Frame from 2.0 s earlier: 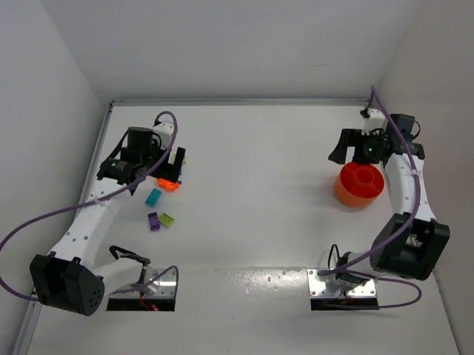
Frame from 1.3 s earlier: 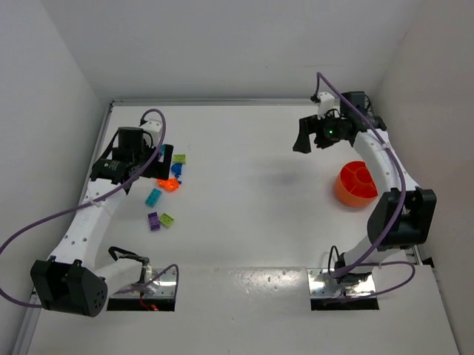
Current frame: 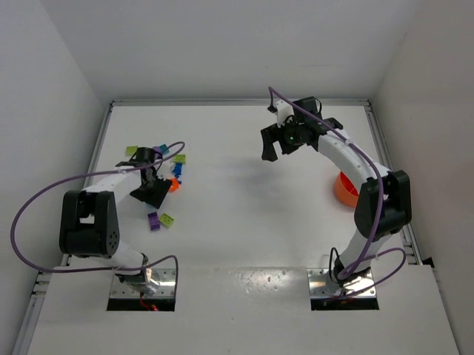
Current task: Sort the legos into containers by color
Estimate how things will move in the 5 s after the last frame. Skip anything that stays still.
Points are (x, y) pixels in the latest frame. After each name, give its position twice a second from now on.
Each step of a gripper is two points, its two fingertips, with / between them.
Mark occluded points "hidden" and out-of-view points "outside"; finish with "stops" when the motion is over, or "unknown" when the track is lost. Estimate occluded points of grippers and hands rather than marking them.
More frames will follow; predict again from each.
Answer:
long teal brick: (153, 197) hidden hidden (204, 175) (205, 175) (205, 177) (220, 171) (256, 152) (268, 148) (289, 141) (306, 137)
robot's left gripper: (144, 200)/(158, 207) (147, 200)/(154, 204) (180, 181)/(186, 187) (198, 181)/(202, 187) (199, 181)/(204, 187) (201, 182)/(205, 188) (172, 159)/(191, 173) (159, 136)/(173, 146) (158, 141)/(169, 152) (161, 153)/(167, 160) (161, 148)/(169, 157)
robot's right gripper: (263, 157)/(281, 147) (263, 157)/(281, 147) (246, 167)/(258, 164) (222, 173)/(232, 170) (208, 175)/(216, 173) (204, 178)/(206, 177) (222, 171)/(225, 170) (257, 153)/(261, 151) (269, 149)/(273, 148) (285, 143)/(289, 142) (308, 138)/(313, 138)

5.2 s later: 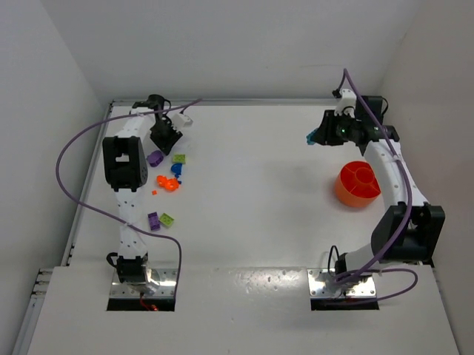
long teal brick: (313, 137) (350, 138) (360, 151) (370, 164) (380, 177) (378, 177) (376, 177) (376, 177) hidden hidden hidden
small teal brick: hidden hidden hidden hidden (244, 152) (246, 153) (249, 159) (251, 173) (253, 177) stops
robot's left gripper: (164, 149)/(169, 154) (174, 145)/(179, 150) (220, 125)/(225, 131) (236, 146)/(240, 151) (240, 151)/(244, 157) (241, 154)/(245, 160) (245, 155)/(248, 161) (252, 177)/(251, 183) (253, 182)/(252, 188) stops
robot's right gripper: (313, 138)/(318, 137) (350, 136)/(356, 136) (365, 155)/(371, 155) (375, 169)/(381, 170) (379, 175)/(385, 176) (374, 177)/(388, 180) (351, 154)/(366, 155) (297, 155)/(300, 155) (265, 164)/(265, 159) (256, 179)/(255, 169) (254, 184)/(252, 173)

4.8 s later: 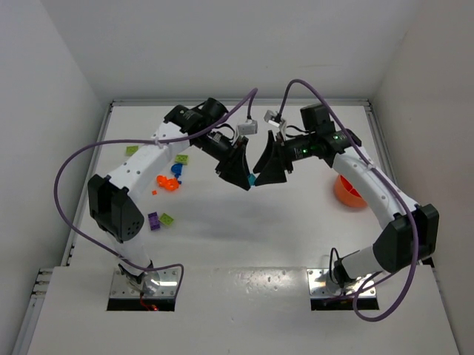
small teal brick: (252, 179) (250, 178) (250, 177) (250, 179) (290, 169) (344, 163) (372, 163) (386, 174) (384, 183) (379, 183) (377, 184)
robot's left gripper: (251, 183)/(250, 188) (250, 181)/(249, 186) (250, 182)/(249, 186) (247, 181)/(247, 191) (200, 154)/(212, 158) (186, 137)/(206, 144) (193, 140)/(212, 146) (197, 140)/(215, 147) (202, 142)/(220, 150) stops
robot's right gripper: (254, 182)/(252, 171) (252, 186)/(250, 175) (249, 181)/(249, 175) (252, 179)/(253, 174) (293, 168)/(298, 162) (345, 161)/(354, 160) (371, 160)/(380, 162) (385, 171)/(394, 175) (383, 181)/(391, 185) (377, 181)/(385, 185) (374, 180)/(385, 185)

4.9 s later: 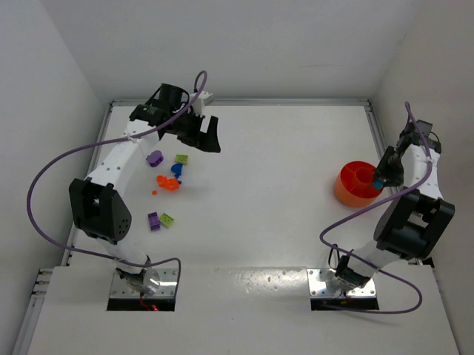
rounded purple brick: (155, 158) (155, 158) (155, 158) hidden hidden (157, 158) (160, 159) (210, 160) (247, 179) (260, 185) (264, 186)
robot's left gripper: (202, 142)/(220, 150) (202, 142)/(220, 150) (202, 143)/(219, 152) (160, 171)/(176, 179) (144, 163)/(162, 171) (146, 156)/(161, 164) (155, 161)/(163, 165) (196, 148)/(201, 159) (244, 176)/(246, 189) (254, 174)/(256, 187) (257, 179)/(259, 192)
robot's right gripper: (375, 181)/(383, 185) (371, 178)/(388, 186) (365, 167)/(390, 176) (344, 159)/(364, 162) (328, 161)/(347, 163) (322, 162)/(341, 163) (311, 156)/(327, 157) (291, 164)/(300, 169) (273, 167)/(280, 170) (265, 173)/(272, 174) (262, 175)/(267, 175)

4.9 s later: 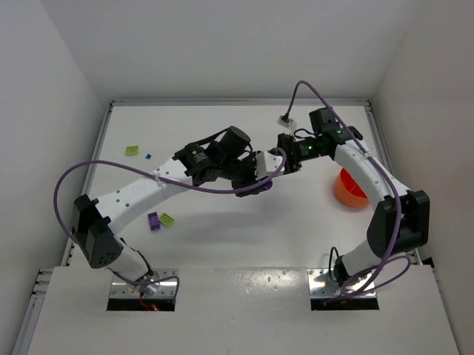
rounded purple brick: (264, 186) (263, 186) hidden (293, 177) (353, 175) (366, 180) (369, 188) (367, 194) (368, 193) (363, 194) (361, 195)
robot's left gripper: (258, 179)/(259, 192) (256, 179)/(258, 193) (255, 173)/(258, 200) (228, 155)/(238, 181) (221, 157)/(231, 180) (214, 156)/(224, 176) (211, 159)/(221, 173) (213, 158)/(223, 171) (214, 158)/(223, 171) (213, 158)/(224, 170) (179, 173)/(189, 189)
robot's right gripper: (262, 175)/(268, 175) (260, 181)/(263, 181) (262, 184)/(264, 183) (293, 175)/(300, 173) (356, 173)/(364, 167) (371, 172)/(375, 164) (370, 188)/(372, 179) (368, 193)/(369, 184) (368, 192)/(369, 183) (370, 192)/(371, 178) (357, 171)/(363, 157)

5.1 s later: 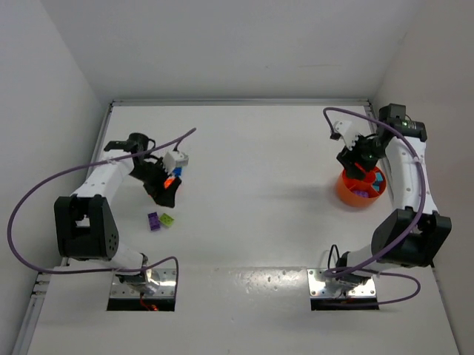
rectangular purple brick: (154, 221) (154, 221) (154, 221) (154, 221) hidden hidden hidden hidden (276, 185) stops
lime green brick: (167, 220) (167, 220) (167, 220) (167, 220) hidden hidden hidden hidden (177, 220) stops
robot's left gripper: (165, 191)/(175, 205) (135, 208)/(135, 227) (144, 204)/(136, 225) (161, 209)/(149, 228) (161, 220)/(150, 233) (157, 218)/(152, 224) (204, 164)/(201, 173) (255, 175)/(257, 182) (271, 184)/(273, 193) (267, 182)/(269, 191) (265, 183)/(268, 192)
robot's right gripper: (348, 176)/(355, 162) (338, 190)/(347, 176) (335, 190)/(344, 177) (333, 191)/(342, 178) (333, 191)/(342, 179) (330, 192)/(339, 180) (299, 175)/(304, 174) (284, 162)/(285, 167) (277, 168)/(277, 175) (274, 178)/(275, 184) (272, 181)/(273, 185)

